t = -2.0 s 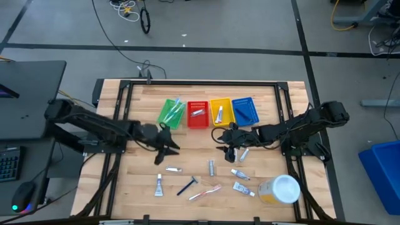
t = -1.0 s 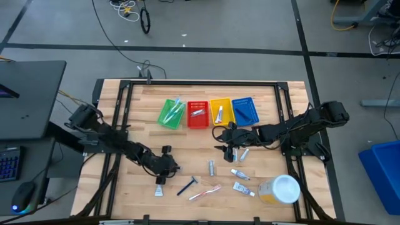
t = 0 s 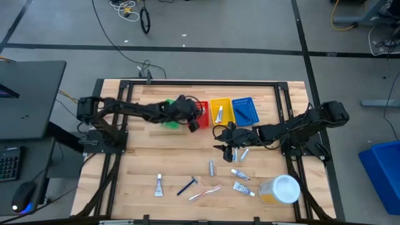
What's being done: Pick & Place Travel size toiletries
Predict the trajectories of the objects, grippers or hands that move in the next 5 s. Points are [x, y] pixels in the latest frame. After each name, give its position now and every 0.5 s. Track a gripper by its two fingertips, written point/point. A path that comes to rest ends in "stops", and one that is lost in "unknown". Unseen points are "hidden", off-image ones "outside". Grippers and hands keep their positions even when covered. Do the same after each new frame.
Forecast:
robot's left gripper: [200, 112]/[201, 114] [198, 116]/[199, 118] [198, 116]/[200, 120] [192, 106]/[194, 110] [180, 122]/[181, 126] [181, 137]/[181, 141] [182, 133]/[183, 137] stops
robot's right gripper: [213, 146]/[215, 139] [214, 146]/[215, 140] [214, 146]/[215, 140] [214, 146]/[216, 138] [227, 145]/[229, 136] [232, 150]/[233, 143] [234, 172]/[234, 165] [241, 178]/[243, 170] [241, 179]/[243, 170] [240, 177]/[242, 172] [229, 167]/[229, 164]

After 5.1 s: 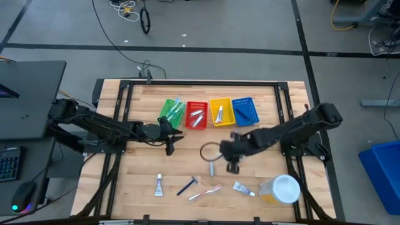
dark blue razor: [188, 186] [188, 186] [188, 186] [188, 186] [188, 186] [188, 186] [188, 185] [188, 183] [189, 181] [194, 160] [200, 137]
robot's left gripper: [183, 133]/[184, 137] [183, 133]/[184, 137] [183, 133]/[184, 137] [183, 133]/[184, 137] [183, 142]/[184, 145] [187, 161]/[188, 166] [188, 182]/[187, 190] [184, 185]/[184, 192] [186, 180]/[186, 181] [190, 160]/[190, 161] [195, 139]/[196, 141]
robot's right gripper: [225, 158]/[225, 154] [218, 112]/[220, 110] [219, 114]/[222, 111] [209, 125]/[211, 119] [206, 148]/[206, 142] [209, 151]/[209, 145] [210, 152]/[210, 147] [210, 159]/[210, 153] [210, 161]/[210, 155] [203, 150]/[202, 144] [209, 140]/[210, 129]

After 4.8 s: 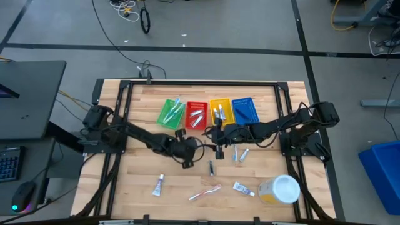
dark blue razor: [200, 147] [201, 122] [211, 119] [214, 121] [215, 121] [215, 121] [215, 122] [220, 118] [231, 112] [239, 112] [242, 113]
robot's left gripper: [194, 148]/[194, 149] [199, 123]/[199, 124] [210, 119]/[211, 121] [213, 122]/[213, 123] [214, 121]/[214, 122] [214, 120]/[214, 122] [213, 120]/[214, 123] [211, 122]/[212, 126] [207, 125]/[208, 128] stops
robot's right gripper: [202, 145]/[202, 135] [221, 132]/[222, 122] [220, 129]/[219, 120] [219, 125]/[219, 117] [217, 124]/[217, 116] [215, 122]/[215, 117] [215, 121]/[215, 119] [214, 122]/[214, 120] [234, 102]/[235, 101] [245, 108]/[246, 108] [246, 113]/[248, 112]

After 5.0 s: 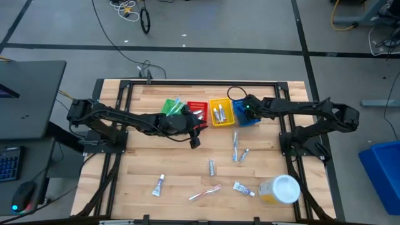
wrapped pink toothbrush: [205, 193] [205, 193] [205, 193] [205, 193] [205, 193] [205, 193] [204, 191] [201, 186] [199, 181] [196, 175] [193, 165]
robot's left gripper: [206, 122]/[207, 126] [205, 124]/[206, 127] [205, 129]/[206, 132] [199, 141]/[200, 145] [191, 159]/[192, 163] [188, 165]/[189, 169] [189, 164]/[189, 167] [190, 166]/[190, 170] [193, 169]/[194, 176] [194, 171]/[194, 178] [193, 173]/[194, 175]
robot's right gripper: [246, 113]/[248, 112] [241, 111]/[246, 107] [224, 138]/[225, 133] [214, 168]/[213, 162] [210, 198]/[208, 190] [210, 195]/[209, 187] [208, 189]/[208, 189] [202, 181]/[202, 181] [200, 174]/[200, 174] [198, 172]/[198, 172] [196, 172]/[196, 172]

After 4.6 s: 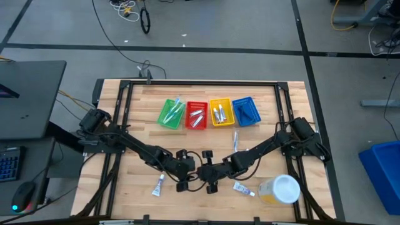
wrapped pink toothbrush: [196, 174] [193, 163] [190, 151] [187, 139] [179, 110] [174, 105] [176, 108] stops
robot's left gripper: [194, 172]/[194, 178] [193, 173]/[193, 174] [194, 168]/[194, 169] [193, 145]/[193, 146] [178, 105]/[178, 106] [174, 104]/[175, 104] [177, 107]/[178, 107] [176, 106]/[178, 109] [176, 102]/[179, 105] stops
robot's right gripper: [197, 173]/[197, 173] [196, 172]/[196, 172] [195, 169]/[195, 164] [205, 144]/[206, 136] [214, 123]/[217, 116] [213, 117]/[216, 111] [208, 117]/[211, 111] [210, 118]/[212, 112] [210, 143]/[208, 136] [217, 169]/[210, 161] [214, 175]/[207, 168]

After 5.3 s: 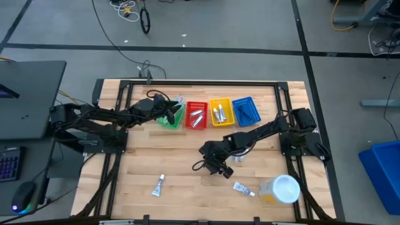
robot's right gripper: [211, 174]/[204, 168] [214, 175]/[208, 169] [213, 172]/[209, 169] [205, 160]/[203, 158] [190, 110]/[191, 107] [192, 112]/[193, 109] [190, 117]/[192, 109] [212, 157]/[211, 150] [223, 176]/[225, 168] [241, 194]/[244, 185] [247, 195]/[250, 185]

